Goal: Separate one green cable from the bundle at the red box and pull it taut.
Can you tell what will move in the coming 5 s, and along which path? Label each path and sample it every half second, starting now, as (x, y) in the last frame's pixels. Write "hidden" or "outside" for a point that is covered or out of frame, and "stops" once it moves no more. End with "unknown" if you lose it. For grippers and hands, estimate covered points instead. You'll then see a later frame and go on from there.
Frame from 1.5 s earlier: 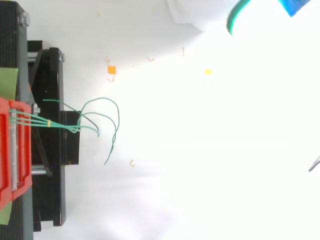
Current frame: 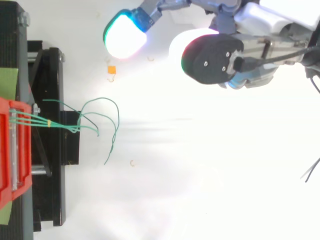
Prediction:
green cable: (65, 120) (65, 120) (65, 120) (65, 120) (66, 123) (66, 131) (66, 139) (66, 147) (61, 137) (61, 134) (63, 146)
green cable: (82, 121) (82, 121) (82, 121) (82, 121) (83, 124) (81, 134) (79, 144) (76, 155) (70, 146) (69, 143) (71, 156)
green cable: (76, 127) (76, 127) (76, 127) (76, 127) (76, 130) (74, 139) (71, 149) (69, 159) (64, 150) (63, 147) (64, 160)
robot's hand: (230, 74) (192, 84) (177, 102) (171, 134) (162, 145) (156, 171) (158, 186) (161, 183) (162, 164) (153, 164) (152, 182)

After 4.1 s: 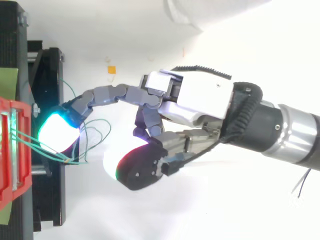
green cable: (60, 134) (61, 134) (63, 149) (65, 150) (67, 151) (69, 151) (70, 151) (73, 151) (76, 150) (79, 155) (84, 166)
green cable: (69, 143) (70, 143) (71, 159) (78, 162) (83, 165) (86, 162) (88, 160) (92, 158) (95, 157) (99, 159) (104, 168)
green cable: (63, 148) (63, 147) (64, 164) (71, 167) (76, 169) (79, 166) (82, 164) (85, 162) (88, 161) (92, 163) (98, 174)
robot's hand: (160, 162) (153, 165) (152, 186) (155, 193) (159, 193) (163, 195) (168, 193) (173, 188) (181, 188) (189, 193) (197, 209)

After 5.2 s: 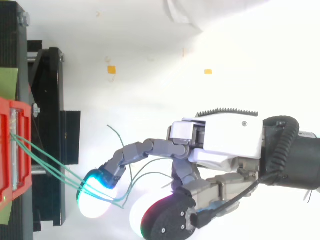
green cable: (87, 171) (87, 175) (87, 178) (87, 177) (87, 177) (88, 177) (93, 179) (94, 175) (90, 163) (90, 160) (91, 155)
green cable: (107, 174) (105, 175) (102, 176) (102, 175) (102, 175) (104, 174) (110, 169) (109, 146) (108, 138) (110, 139) (112, 134)
green cable: (101, 180) (98, 182) (96, 183) (96, 183) (96, 182) (97, 182) (103, 179) (101, 157) (100, 149) (102, 148) (106, 147)
robot's hand: (198, 214) (199, 221) (199, 221) (199, 220) (199, 219) (197, 219) (196, 222) (195, 214) (192, 205) (192, 204) (195, 201)

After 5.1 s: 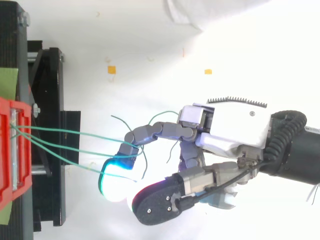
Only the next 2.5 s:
green cable: (91, 154) (91, 152) (69, 143) (45, 141) (47, 141) (50, 141)
green cable: (113, 133) (113, 132) (111, 112) (113, 99) stops
green cable: (107, 147) (106, 146) (103, 126) (104, 114) (103, 112) (102, 111)
robot's hand: (195, 199) (195, 197) (180, 183) (178, 170) (179, 163) (178, 163)

